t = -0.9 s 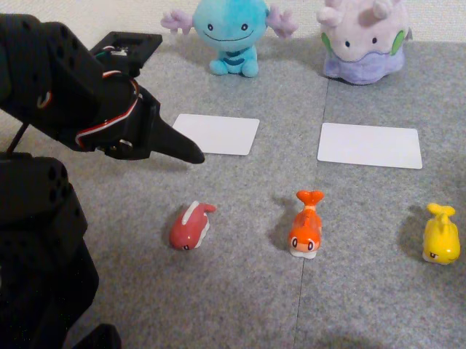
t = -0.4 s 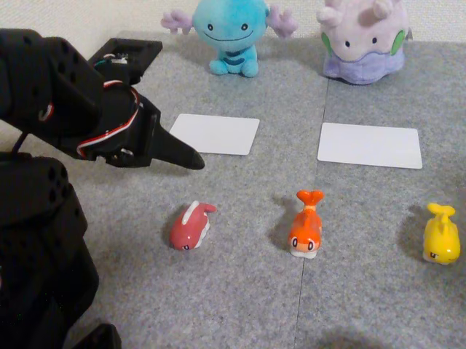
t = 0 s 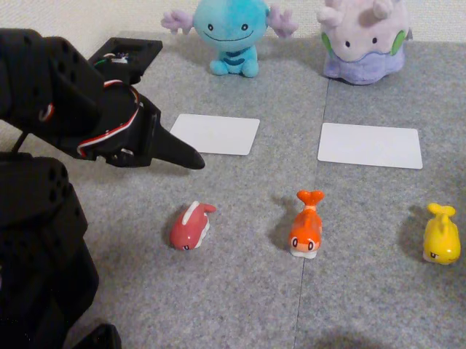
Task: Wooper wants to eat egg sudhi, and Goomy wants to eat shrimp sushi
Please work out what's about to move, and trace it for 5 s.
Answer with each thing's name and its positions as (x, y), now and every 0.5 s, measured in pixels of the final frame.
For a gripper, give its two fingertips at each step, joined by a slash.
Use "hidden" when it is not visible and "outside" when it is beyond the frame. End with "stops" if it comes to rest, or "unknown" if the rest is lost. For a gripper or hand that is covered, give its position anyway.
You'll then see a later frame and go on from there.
yellow fish-shaped sushi toy: (441, 236) (441, 236) (441, 236) (441, 236) (441, 236) (441, 236) (435, 236) (398, 202) (303, 88) (194, 97) (205, 129)
gripper: (139, 170)/(182, 174) (134, 170)/(177, 174) (154, 164)/(196, 169) (161, 33)/(211, 29) (333, 142)/(394, 144) (390, 249)/(451, 267) (411, 262)/(440, 270) (397, 247)/(397, 247) (282, 87)/(282, 87) (197, 123)/(197, 123) (208, 147)/(213, 148)

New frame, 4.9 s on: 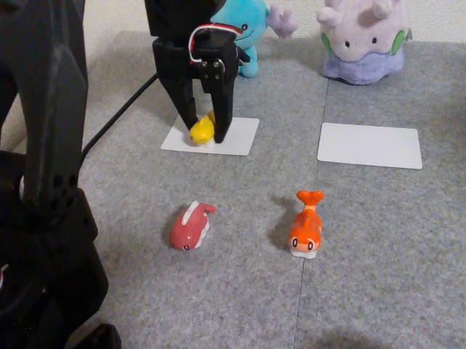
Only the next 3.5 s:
orange fish-shaped sushi toy: (306, 226) (306, 226) (306, 226) (306, 226) (306, 226) (320, 207) (344, 176) (368, 145)
gripper: (208, 147)/(208, 147) (206, 148)/(235, 151) (236, 49)/(278, 46) (253, 220)/(298, 225) (273, 249)/(299, 253) (293, 261)/(293, 261) (329, 136)/(329, 136) (386, 127)/(386, 127)

